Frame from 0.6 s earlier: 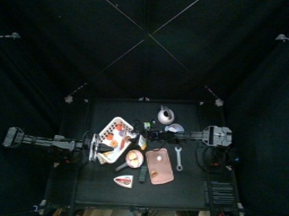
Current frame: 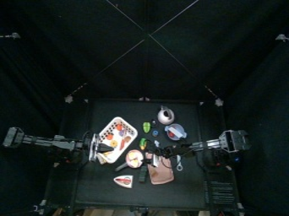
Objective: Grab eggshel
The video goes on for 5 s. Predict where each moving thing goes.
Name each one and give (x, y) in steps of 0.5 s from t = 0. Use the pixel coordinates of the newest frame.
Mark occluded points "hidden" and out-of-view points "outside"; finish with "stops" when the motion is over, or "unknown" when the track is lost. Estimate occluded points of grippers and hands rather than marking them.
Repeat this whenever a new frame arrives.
robot's right gripper: (147, 156) (156, 167) (154, 173) (154, 173) (154, 170) (154, 170) (154, 171) (154, 171) (154, 170) (157, 169) (156, 171)

